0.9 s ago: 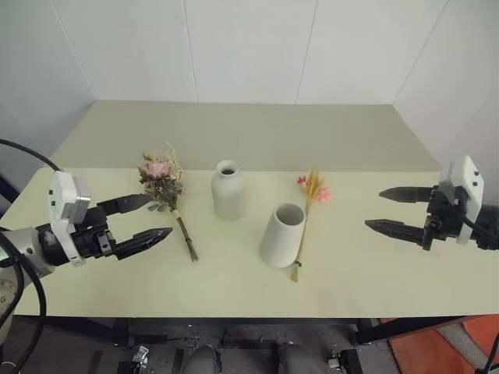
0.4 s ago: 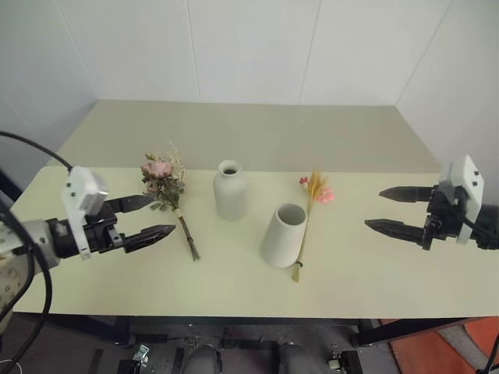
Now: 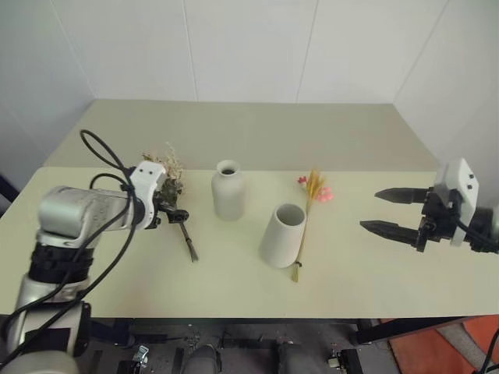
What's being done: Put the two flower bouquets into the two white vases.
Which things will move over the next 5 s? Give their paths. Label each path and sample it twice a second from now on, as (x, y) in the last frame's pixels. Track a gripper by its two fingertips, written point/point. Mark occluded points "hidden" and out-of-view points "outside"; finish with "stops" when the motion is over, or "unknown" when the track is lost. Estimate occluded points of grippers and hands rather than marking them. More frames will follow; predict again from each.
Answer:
pink rose and cream bouquet: (167, 192) (169, 196) (175, 120) (191, 30) (221, 42) (225, 52) (227, 74) (226, 94) (225, 114) stops
left gripper: (168, 201)/(180, 219) (172, 211)/(179, 213) (171, 148)/(176, 151) (208, 55)/(213, 56) (234, 77)/(238, 78) (236, 90)/(240, 92) (229, 119)/(233, 128) (206, 155)/(211, 180) (182, 191)/(189, 232) (184, 196)/(191, 237) (184, 197)/(191, 238)
right gripper: (374, 195)/(359, 223) (372, 197)/(357, 227) (372, 200)/(357, 229) (371, 203)/(355, 232) (374, 207)/(357, 237) (375, 207)/(358, 236) (365, 207)/(351, 232) (340, 208)/(332, 222) (315, 209)/(313, 211) (305, 212)/(303, 217) (310, 214)/(307, 218)

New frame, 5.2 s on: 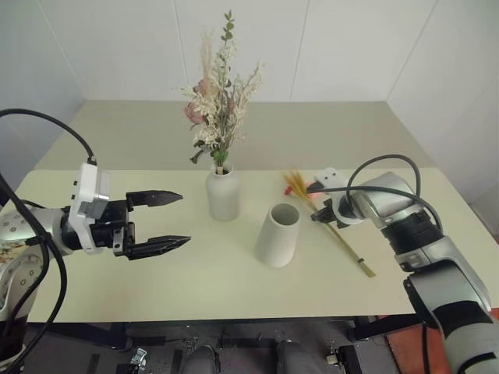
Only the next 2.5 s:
yellow wheat and pink flower bouquet: (321, 213) (339, 157) (354, 86) (327, 95) (296, 127) (265, 158)
left gripper: (183, 196)/(191, 238) (185, 192)/(192, 233) (188, 187)/(193, 227) (189, 184)/(193, 225) (187, 183)/(191, 225) (184, 183)/(188, 224)
right gripper: (314, 214)/(311, 217) (329, 164)/(325, 167) (339, 103)/(334, 106) (333, 119)/(328, 128) (343, 157)/(336, 175) (353, 195)/(345, 223)

